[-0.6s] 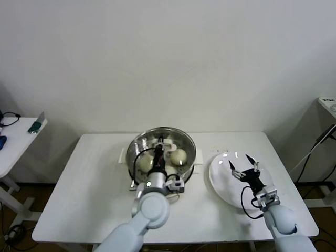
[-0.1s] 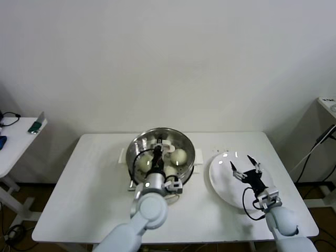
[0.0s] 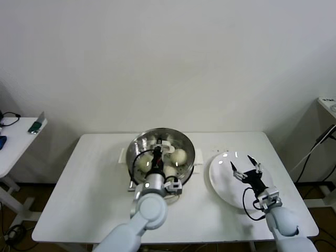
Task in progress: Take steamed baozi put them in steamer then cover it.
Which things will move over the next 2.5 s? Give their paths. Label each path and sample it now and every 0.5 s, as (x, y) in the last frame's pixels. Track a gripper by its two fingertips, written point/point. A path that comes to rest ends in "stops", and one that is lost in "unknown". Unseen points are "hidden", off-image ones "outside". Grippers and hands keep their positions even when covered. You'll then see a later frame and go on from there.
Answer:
robot's left gripper: (159, 137)/(159, 138) (158, 138)/(159, 139) (155, 134)/(156, 142) (150, 138)/(154, 153) (110, 137)/(124, 151) (75, 153)/(99, 159)

